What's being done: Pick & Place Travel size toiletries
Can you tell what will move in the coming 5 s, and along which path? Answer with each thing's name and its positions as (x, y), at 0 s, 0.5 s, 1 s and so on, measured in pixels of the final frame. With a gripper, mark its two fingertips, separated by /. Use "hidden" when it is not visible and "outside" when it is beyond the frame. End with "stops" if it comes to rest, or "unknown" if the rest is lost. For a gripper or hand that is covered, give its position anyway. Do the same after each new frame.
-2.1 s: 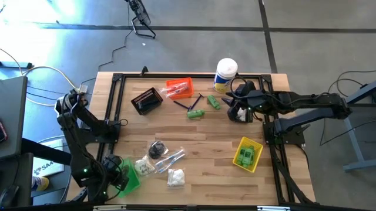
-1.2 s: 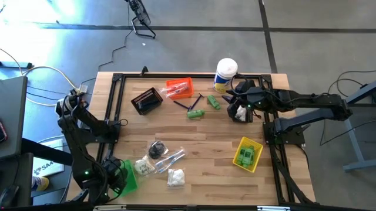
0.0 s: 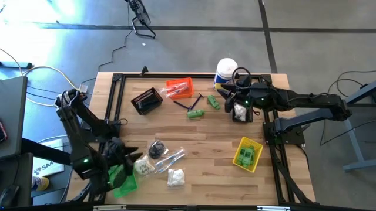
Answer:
wrapped blue toothbrush: (170, 158) (170, 158) (170, 158) (170, 158) (170, 158) (170, 158) (170, 158) (170, 158) (171, 156) (172, 153) (174, 132)
robot's left gripper: (140, 147)/(144, 152) (158, 144)/(162, 151) (165, 143)/(168, 150) (169, 144)/(172, 151) (169, 150)/(172, 157) (170, 152)/(173, 158) (170, 154)/(173, 160) (172, 157)/(172, 158) (173, 153)/(174, 154) (177, 151)/(177, 151) (184, 131)/(185, 132)
robot's right gripper: (217, 90)/(221, 86) (212, 100)/(214, 96) (208, 114)/(209, 110) (208, 118)/(209, 113) (208, 118)/(209, 113) (208, 118)/(209, 113) (208, 118)/(209, 113) (208, 118)/(209, 113) (208, 118)/(209, 113) (208, 118)/(209, 113) (218, 113)/(218, 108)

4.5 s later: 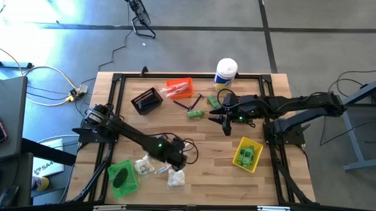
wrapped blue toothbrush: (172, 153) (174, 130) (175, 108) (177, 85) (178, 86) (178, 88) (178, 88) (178, 88) hidden hidden (178, 88)
robot's left gripper: (177, 150)/(178, 151) (185, 129)/(185, 130) (185, 97)/(186, 98) (179, 83)/(179, 83) (184, 84)/(184, 85) (180, 86)/(180, 87) (179, 81)/(182, 86) (181, 82)/(184, 85) (193, 99)/(193, 100) (207, 120)/(207, 120) (204, 139)/(204, 139)
robot's right gripper: (209, 118)/(210, 113) (219, 113)/(219, 107) (227, 110)/(227, 104) (227, 102)/(229, 96) (227, 101)/(229, 95) (227, 101)/(229, 95) (227, 101)/(229, 95) (227, 101)/(229, 96) (227, 101)/(229, 96) (227, 106)/(228, 100) (227, 106)/(229, 101)

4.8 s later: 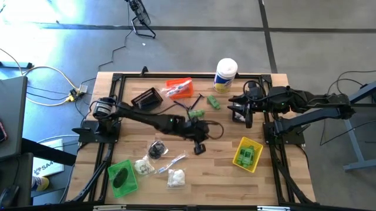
robot's left gripper: (208, 137)/(208, 137) (192, 136)/(192, 137) (174, 135)/(174, 135) (170, 139)/(170, 140) (166, 145)/(166, 145) (162, 146)/(162, 146) (162, 145)/(162, 147) (160, 142)/(161, 150) (160, 142)/(161, 150) (157, 142)/(159, 150) (155, 142)/(157, 150)
robot's right gripper: (228, 107)/(228, 101) (227, 106)/(228, 100) (223, 108)/(224, 103) (219, 111)/(220, 106) stops

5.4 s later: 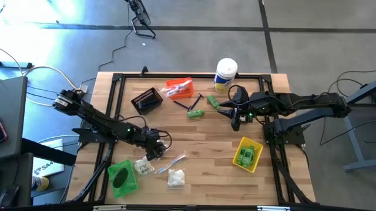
black item in clear bag: (158, 149) (158, 149) (159, 149) (159, 150) (159, 151) (160, 152) (154, 153) (143, 160) (132, 168) (126, 180) (125, 182)
robot's left gripper: (155, 142)/(158, 150) (156, 143)/(159, 151) (155, 143)/(158, 151) (156, 144)/(158, 150) (158, 148)/(158, 149) (160, 149)/(160, 149) (154, 148)/(154, 148) (139, 155)/(139, 155) (132, 171)/(132, 171) (123, 180)/(123, 180) (122, 180)/(122, 180)

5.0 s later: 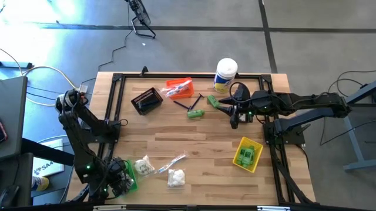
robot's left gripper: (122, 180)/(122, 180) (122, 180)/(122, 180) (120, 174)/(123, 179) (119, 174)/(122, 178) (129, 168)/(130, 171) (142, 163)/(143, 167) (156, 150)/(157, 154) (165, 133)/(166, 137) (173, 125)/(175, 129) (176, 112)/(178, 116) (179, 107)/(181, 111)

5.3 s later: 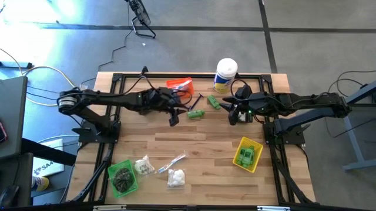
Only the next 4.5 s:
robot's left gripper: (186, 107)/(187, 111) (191, 104)/(194, 113) (191, 109)/(194, 117) (191, 109)/(194, 117) (192, 111)/(195, 119) (192, 111)/(195, 120) (192, 113)/(194, 119) (192, 114)/(194, 119) stops

